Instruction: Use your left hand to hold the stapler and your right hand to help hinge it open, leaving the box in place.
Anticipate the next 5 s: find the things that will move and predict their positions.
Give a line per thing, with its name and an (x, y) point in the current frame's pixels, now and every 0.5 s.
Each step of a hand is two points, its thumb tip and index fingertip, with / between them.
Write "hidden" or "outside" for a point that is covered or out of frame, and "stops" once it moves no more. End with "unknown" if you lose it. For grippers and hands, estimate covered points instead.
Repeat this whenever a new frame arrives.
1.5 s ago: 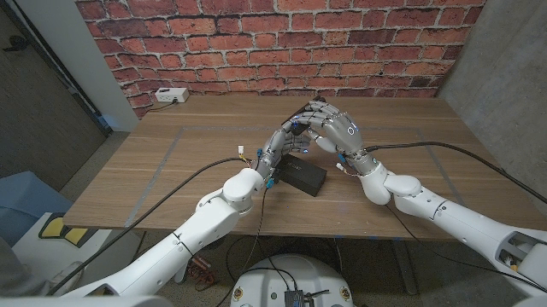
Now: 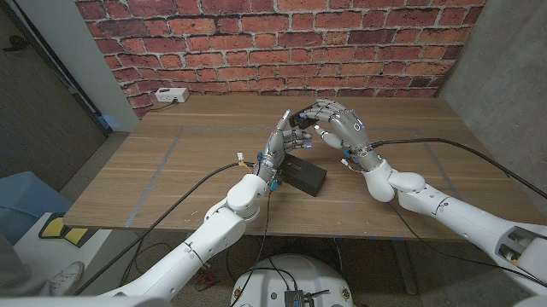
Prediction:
black stapler: (307, 116) (311, 111) (315, 106) (317, 103) (317, 101) (315, 104) (313, 106) (313, 108) stops
left hand: (289, 110)/(305, 130) (285, 109)/(302, 130) (282, 109)/(300, 130) (277, 108)/(295, 127) (271, 107)/(286, 122) (275, 108)/(285, 118) (280, 108)/(282, 113) (282, 105)/(283, 109) (284, 101)/(285, 106) stops
right hand: (315, 126)/(301, 114) (317, 121)/(305, 108) (319, 116)/(309, 101) (319, 111)/(312, 96) (318, 108)/(312, 92) (316, 109)/(311, 91) (315, 108)/(313, 89) (315, 109)/(318, 89) stops

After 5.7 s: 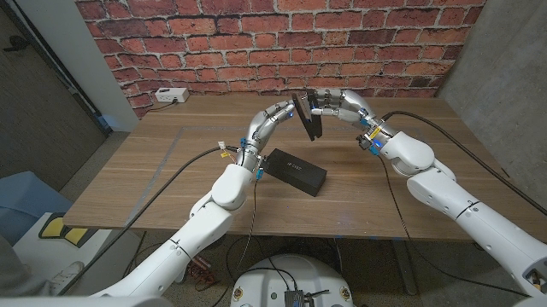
left hand: (293, 105)/(293, 101) (294, 105)/(293, 101) (294, 107)/(292, 103) (292, 106)/(292, 104) (291, 107)/(293, 104) (296, 110)/(297, 104) (299, 113)/(300, 104) stops
right hand: (312, 111)/(315, 91) (310, 110)/(313, 91) (309, 112)/(313, 93) (310, 112)/(313, 94) (310, 114)/(313, 96) (308, 115)/(310, 98) stops

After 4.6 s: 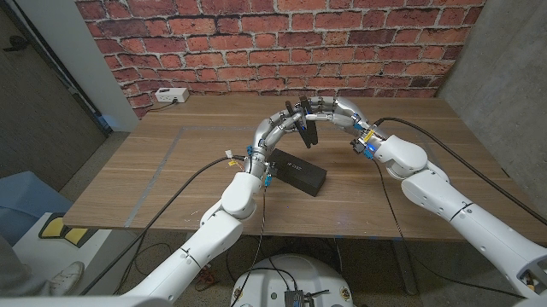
black stapler: (303, 121) (304, 121) (305, 121) (306, 120) (306, 118) (306, 116) (305, 114) (305, 112) (306, 111) (306, 109) (307, 106)
left hand: (300, 115)/(300, 105) (300, 115)/(300, 105) (301, 115)/(301, 105) (302, 114)/(302, 104) (302, 112)/(301, 103) (300, 110)/(297, 102) (299, 108)/(295, 100) (297, 107)/(294, 100) (295, 107)/(291, 100) (291, 106)/(286, 99) (286, 104)/(281, 98)
right hand: (306, 117)/(308, 100) (307, 117)/(309, 100) (308, 117)/(310, 100) (309, 115)/(311, 98) (310, 114)/(313, 97) (311, 111)/(315, 94) (313, 108)/(319, 92) (315, 106)/(321, 90) (318, 104)/(324, 89) (321, 101)/(329, 87) (325, 98)/(334, 86)

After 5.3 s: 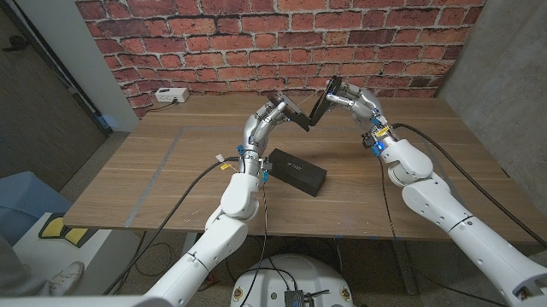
black stapler: (307, 104) (306, 100) (304, 98) (302, 97) (298, 95) (294, 94) (287, 94) stops
left hand: (284, 103)/(278, 97) (278, 100)/(272, 95) (274, 97)/(267, 93) (270, 95)/(263, 92) (265, 94)/(259, 92) (258, 94)/(254, 92) (250, 93)/(250, 93) (251, 92)/(251, 93) (251, 92)/(252, 94) stops
right hand: (327, 96)/(337, 85) (332, 94)/(341, 86) (334, 93)/(341, 88) (333, 93)/(339, 90) (332, 93)/(337, 92) (328, 94)/(332, 95) (322, 96)/(326, 98) stops

